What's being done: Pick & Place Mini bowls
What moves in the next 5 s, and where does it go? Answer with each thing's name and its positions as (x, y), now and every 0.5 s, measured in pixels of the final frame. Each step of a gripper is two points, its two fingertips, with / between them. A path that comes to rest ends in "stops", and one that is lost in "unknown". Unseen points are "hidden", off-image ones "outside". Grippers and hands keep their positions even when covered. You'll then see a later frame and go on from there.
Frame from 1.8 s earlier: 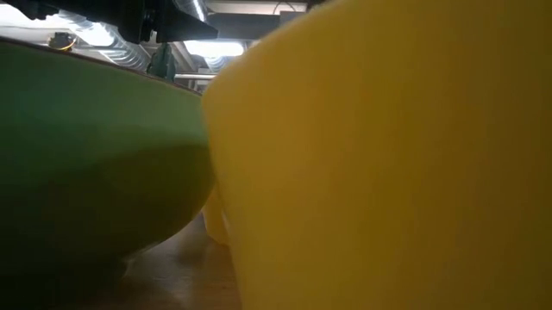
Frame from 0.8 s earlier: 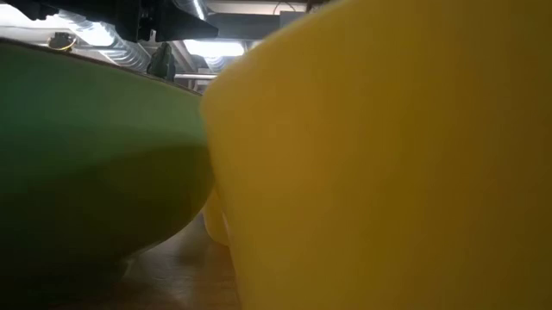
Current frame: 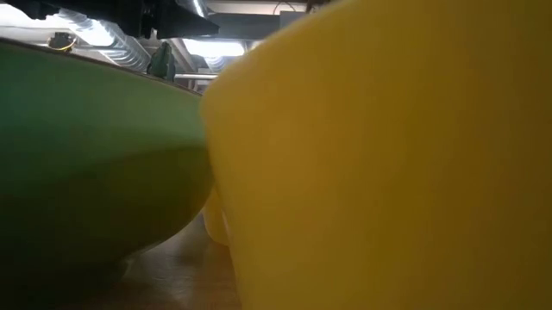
robot's left gripper: (216, 29)/(216, 29) (215, 32)/(215, 32) (214, 37)/(214, 37) (204, 27)/(204, 27) (161, 14)/(161, 14) outside outside outside outside outside outside
robot's right gripper: outside outside (416, 0)/(416, 1) outside (410, 4)/(409, 4) (408, 19)/(406, 20) (405, 23)/(403, 24) (405, 29)/(404, 30) (404, 24)/(403, 25) (400, 59)/(400, 60) (446, 99)/(445, 100)

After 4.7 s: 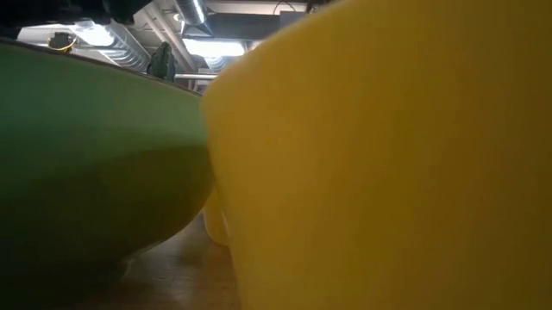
robot's right gripper: (417, 93)/(416, 93) (480, 101)/(480, 102) (507, 34)/(504, 37) outside/(482, 84) outside/(493, 130) outside/(500, 183) outside/(535, 180) outside/(546, 110) (370, 0)/(370, 2) (337, 51)/(337, 52) (339, 102)/(339, 102)

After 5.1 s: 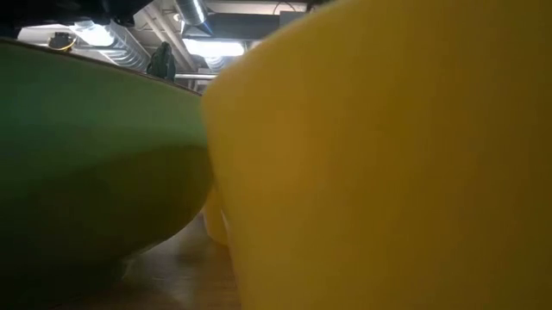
robot's right gripper: (343, 114)/(343, 114) (350, 155)/(351, 155) (358, 159)/(359, 159) (361, 159)/(361, 159) (356, 158)/(357, 158) (354, 156)/(354, 156) (356, 160)/(355, 160) (356, 165)/(355, 166) (336, 133)/(337, 135) outside outside

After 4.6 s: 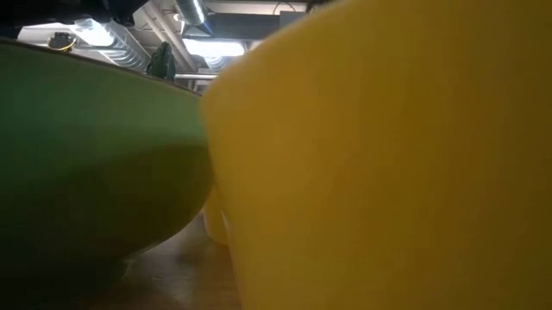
robot's left gripper: outside outside outside outside outside (157, 1)/(157, 1) (161, 17)/(161, 17) (163, 29)/(163, 29) (126, 79)/(125, 79) (107, 112)/(106, 112) (118, 109)/(97, 109)
robot's right gripper: outside outside outside (462, 7)/(462, 7) (439, 41)/(439, 41) (437, 48)/(437, 48) (438, 53)/(437, 54) (438, 56)/(437, 56) (438, 56)/(437, 56) (438, 61)/(438, 61) (439, 64)/(438, 64)

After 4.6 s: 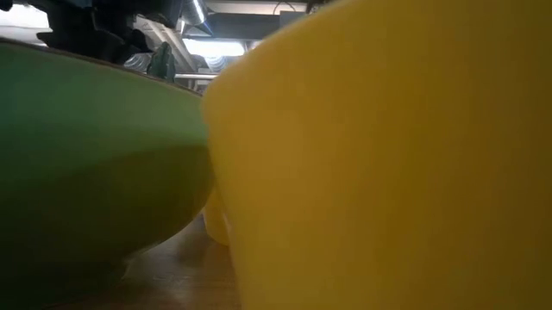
small green bowl: hidden hidden hidden hidden hidden hidden hidden (74, 15) (108, 11) (150, 5) (219, 14)
robot's left gripper: (108, 111)/(105, 111) (119, 109)/(99, 110) (114, 123)/(91, 123) (141, 132)/(122, 128) (121, 172)/(98, 169) (125, 182)/(106, 181) (122, 154)/(121, 154) (129, 32)/(128, 32) (115, 72)/(114, 72) (157, 30)/(157, 29) outside
robot's right gripper: (438, 61)/(438, 62) (439, 64)/(438, 64) (439, 66)/(438, 66) (441, 66)/(440, 66) (442, 69)/(441, 70) stops

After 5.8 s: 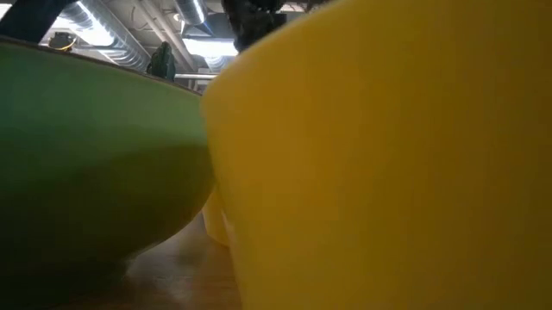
robot's left gripper: (263, 82)/(263, 82) (259, 105)/(259, 105) (257, 127)/(257, 127) (255, 139)/(255, 139) (256, 141)/(256, 141) (253, 145)/(253, 145) (255, 146)/(256, 145) (252, 97)/(252, 95) outside (178, 45)/(178, 45) (181, 61)/(181, 61)

